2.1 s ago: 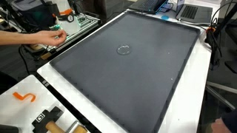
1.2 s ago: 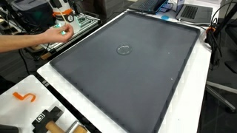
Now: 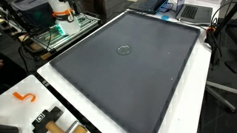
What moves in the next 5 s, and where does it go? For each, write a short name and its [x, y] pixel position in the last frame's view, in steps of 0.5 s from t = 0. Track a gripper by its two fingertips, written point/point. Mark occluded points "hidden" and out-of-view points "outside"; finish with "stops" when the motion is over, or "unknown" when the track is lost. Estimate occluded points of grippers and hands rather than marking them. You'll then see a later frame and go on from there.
thin wooden stick: hidden hidden [101, 3] [118, 5] [130, 8] [136, 13] [138, 19] [140, 25] [140, 28] [140, 31] [139, 34]
gripper: [63, 3]/[65, 2] outside outside outside outside [137, 5]/[137, 5] [140, 12]/[139, 12] [141, 18]/[141, 17] [143, 21]/[143, 21] [143, 25]/[143, 24] [141, 29]/[141, 27]

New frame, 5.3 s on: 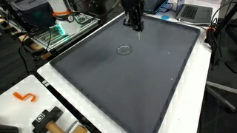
thin wooden stick: [139, 35] [134, 39] [127, 38] [122, 36] [119, 34] [117, 32] [118, 30] [119, 26] [121, 21] [122, 16] [122, 14]
gripper: [137, 31]/[139, 29] [130, 35]/[132, 32] [121, 35]/[123, 33] [115, 33]/[116, 31] [112, 30]/[113, 28] [110, 29]/[111, 26] [112, 26]/[113, 24] [114, 21]/[115, 19] [117, 15]/[118, 13] [119, 9]/[120, 8] [121, 5]/[121, 4]

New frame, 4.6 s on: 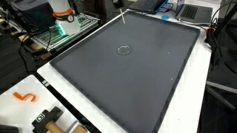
thin wooden stick: [122, 16] [123, 13] [123, 19] [125, 26] [126, 33] [124, 39] [123, 43] stops
gripper: [120, 8]/[121, 7] [121, 5]/[122, 4] [122, 12]/[123, 11] [124, 19]/[125, 18] [126, 28]/[126, 26] [124, 34]/[125, 33] [124, 38]/[124, 37] [124, 40]/[124, 39] stops

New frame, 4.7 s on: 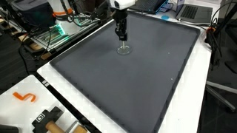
thin wooden stick: [123, 44] [124, 44] [124, 43] [124, 40] [124, 36] [126, 31] [127, 29] [128, 28] [128, 27] [129, 27] [131, 29]
gripper: [124, 40]/[124, 39] [124, 40]/[124, 39] [124, 39]/[124, 38] [124, 35]/[125, 34] [124, 30]/[125, 29] [126, 24]/[126, 23] [127, 22]/[127, 21] [129, 21]/[129, 20] [129, 20]/[129, 19] [131, 20]/[131, 19] [134, 21]/[134, 21]

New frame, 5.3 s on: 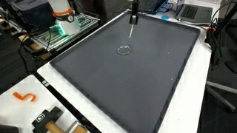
thin wooden stick: [131, 31] [133, 34] [134, 37] [135, 37] [137, 38] [142, 40] [145, 44] [145, 47] [144, 47] [144, 45] [144, 43]
gripper: [134, 24]/[134, 24] [136, 27]/[136, 27] [137, 30]/[137, 30] [138, 30]/[138, 31] [140, 30]/[140, 31] [144, 33]/[144, 33] [147, 37]/[147, 37] [146, 40]/[147, 40] [145, 42]/[145, 41] [143, 40]/[144, 39] [143, 37]/[144, 35]

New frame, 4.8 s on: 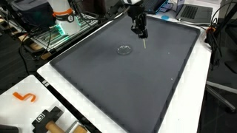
thin wooden stick: [144, 43] [143, 41] [139, 39] [133, 36] [129, 33] [127, 30] [126, 27] [126, 24] [127, 21] [128, 18] [127, 17]
gripper: [143, 38]/[144, 36] [141, 36]/[142, 34] [135, 34]/[136, 32] [130, 31]/[130, 29] [125, 29]/[125, 27] [122, 26]/[123, 24] [121, 23]/[122, 21] [121, 21]/[122, 19] [123, 16]/[124, 14] [123, 14]/[124, 12] [123, 12]/[124, 10]

